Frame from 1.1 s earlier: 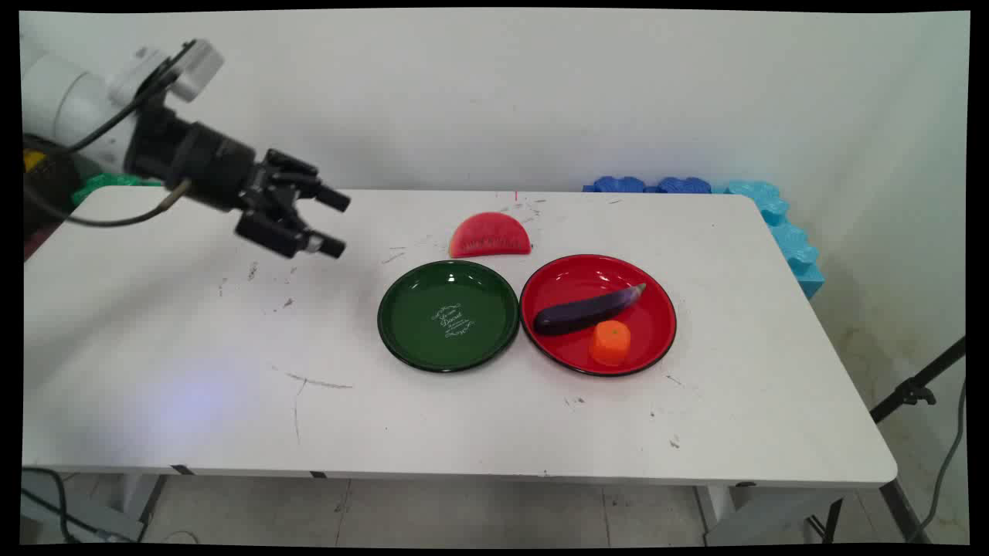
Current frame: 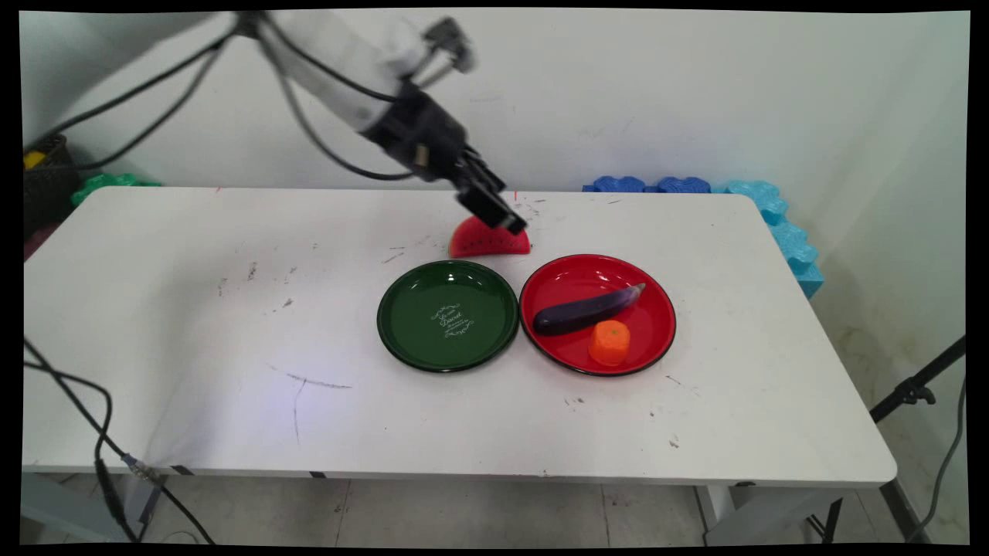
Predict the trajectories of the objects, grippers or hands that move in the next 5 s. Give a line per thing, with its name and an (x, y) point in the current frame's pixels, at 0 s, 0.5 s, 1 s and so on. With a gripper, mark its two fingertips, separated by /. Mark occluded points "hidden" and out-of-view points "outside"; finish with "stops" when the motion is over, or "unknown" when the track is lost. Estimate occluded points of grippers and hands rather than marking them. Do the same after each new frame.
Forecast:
purple eggplant: (586, 312) (586, 312) (586, 312) (586, 312) (586, 310) (585, 307) (579, 296) (572, 285) (538, 357) (527, 400) (532, 415)
robot gripper: (522, 229)/(504, 190) (553, 253)/(537, 219) (584, 278)/(570, 249) (614, 301)/(601, 277) (614, 304)/(605, 285) (615, 307)/(608, 291) (607, 295)/(602, 280) (600, 283)/(595, 268) (559, 360)/(561, 344) (546, 407)/(554, 388) (546, 426)/(558, 397)

